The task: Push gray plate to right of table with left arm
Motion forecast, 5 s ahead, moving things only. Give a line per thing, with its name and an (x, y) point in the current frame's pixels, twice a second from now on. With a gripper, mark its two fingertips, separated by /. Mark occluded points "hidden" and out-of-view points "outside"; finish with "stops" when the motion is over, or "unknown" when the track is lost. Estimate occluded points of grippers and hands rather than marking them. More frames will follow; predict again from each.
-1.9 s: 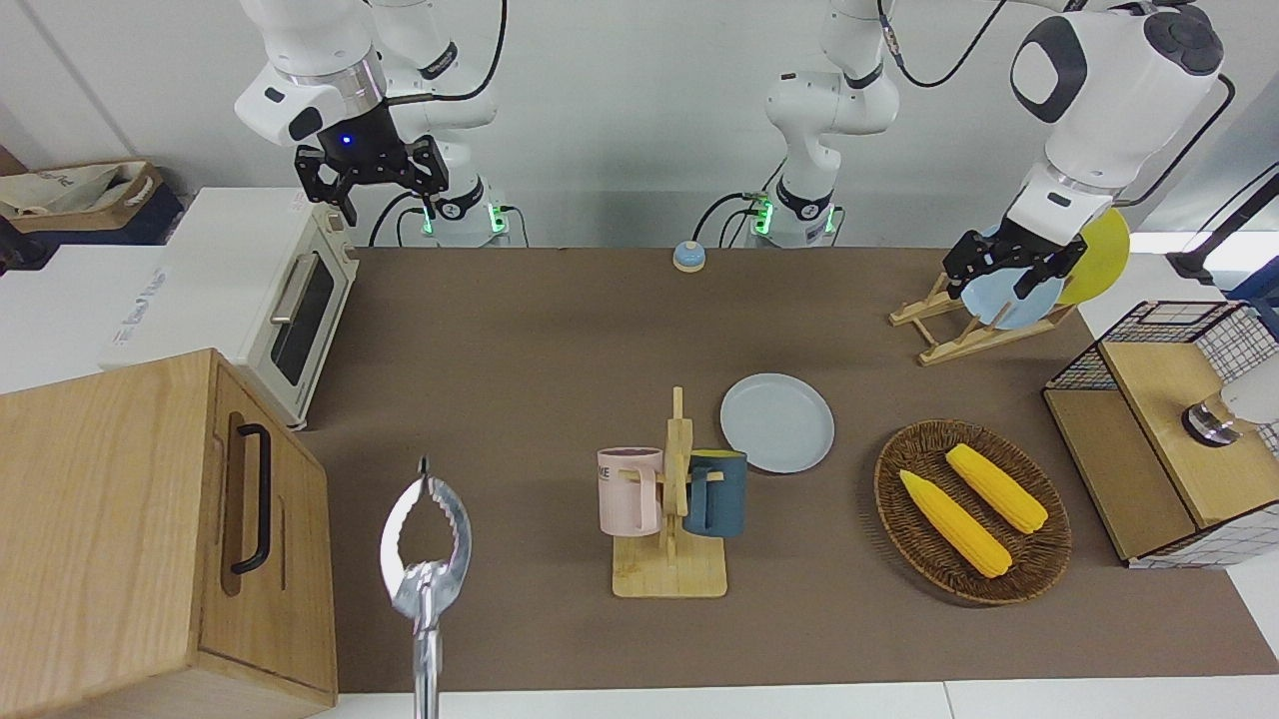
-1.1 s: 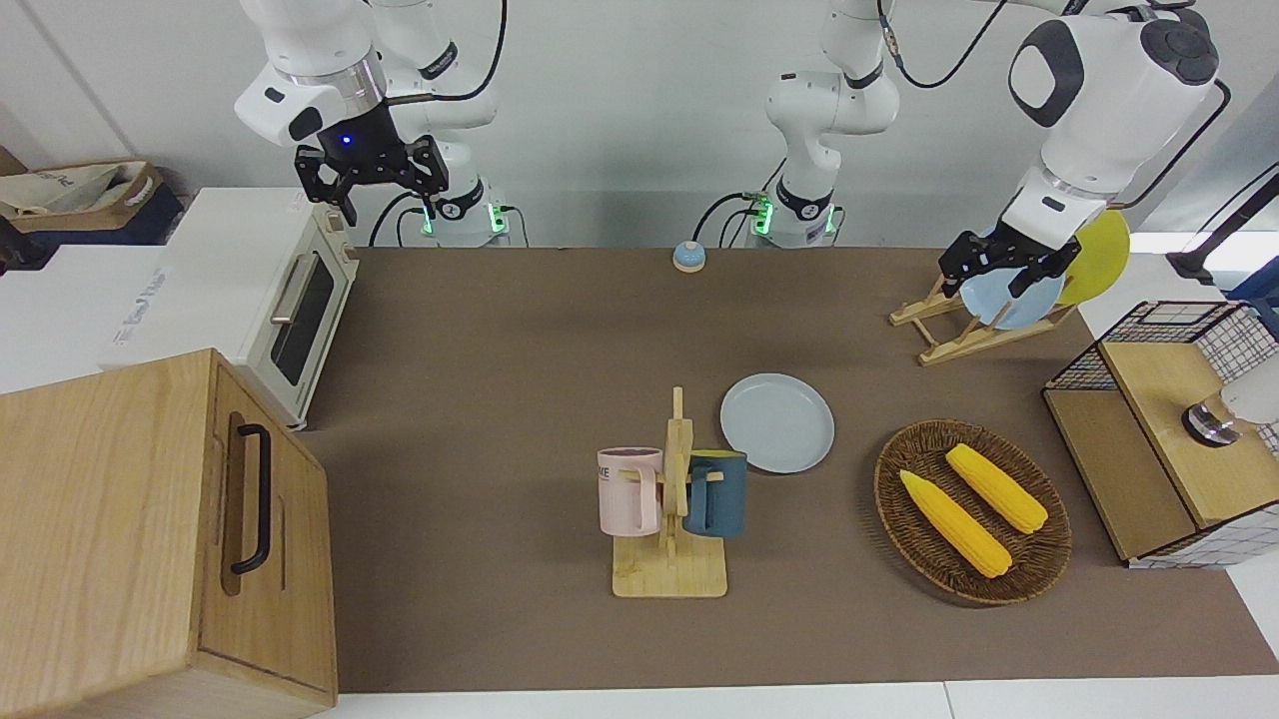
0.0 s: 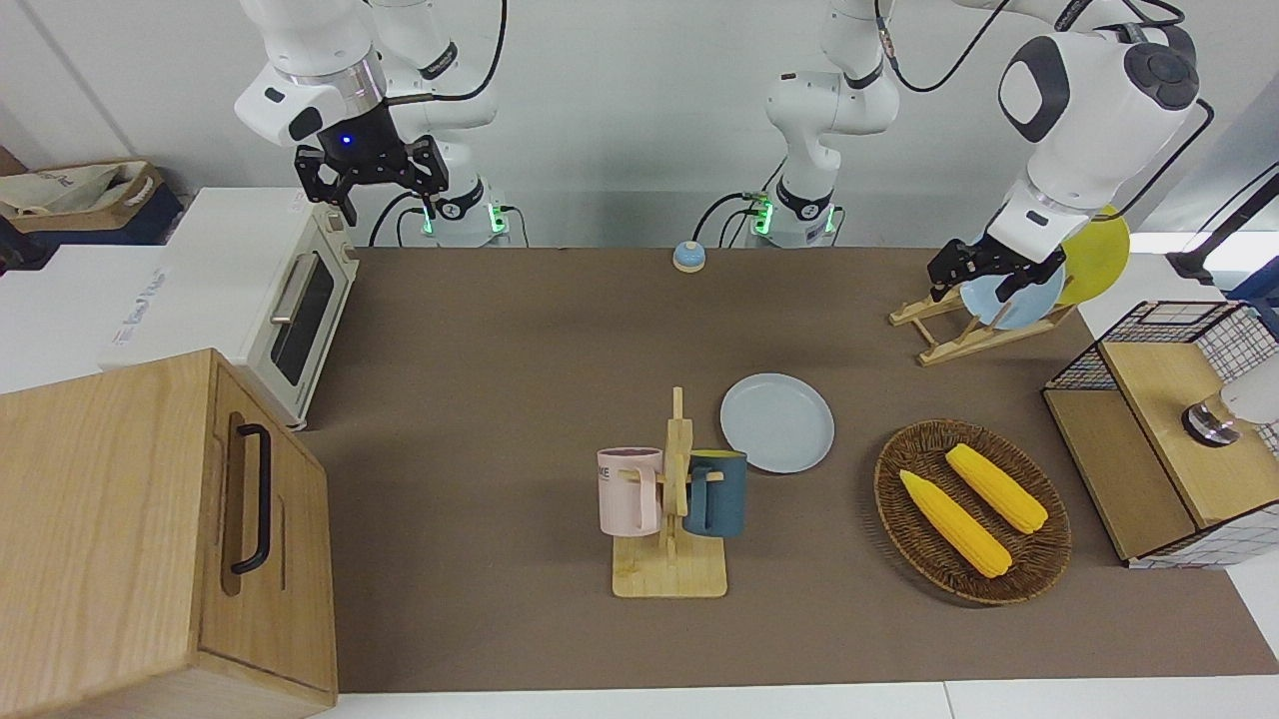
gray plate: (777, 421) (777, 421) (777, 421) (777, 421) (777, 421) (777, 421) (777, 421) (777, 421) (774, 423) (772, 425) (739, 420)
robot's left gripper: (937, 297)/(997, 296) (933, 298)/(993, 298) (904, 327)/(956, 319) (860, 358)/(905, 342) (826, 376)/(866, 355) (803, 389)/(841, 367) (798, 401)/(834, 379) (799, 404)/(827, 387) (804, 401)/(809, 398) (806, 401)/(807, 400) (772, 396)/(774, 394)

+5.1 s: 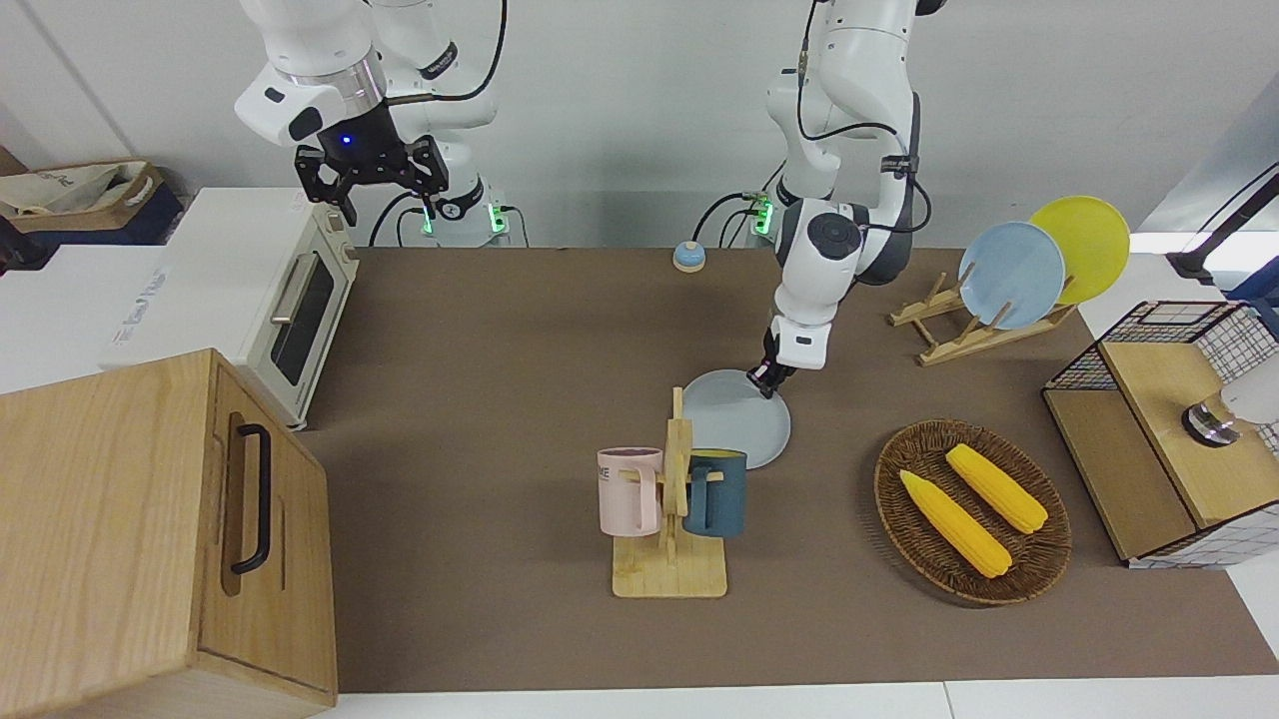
gray plate: (733, 419) (685, 404) (641, 398) (598, 393) (556, 387) (548, 383) stops
robot's left gripper: (767, 394)/(768, 393) (717, 380)/(719, 379) (675, 372)/(677, 371) (632, 372)/(634, 371) (592, 361)/(593, 360) (578, 352)/(580, 351) (572, 358)/(589, 347) (582, 358)/(622, 334) (658, 338)/(707, 317) (780, 309)/(836, 294) (922, 290)/(983, 284)

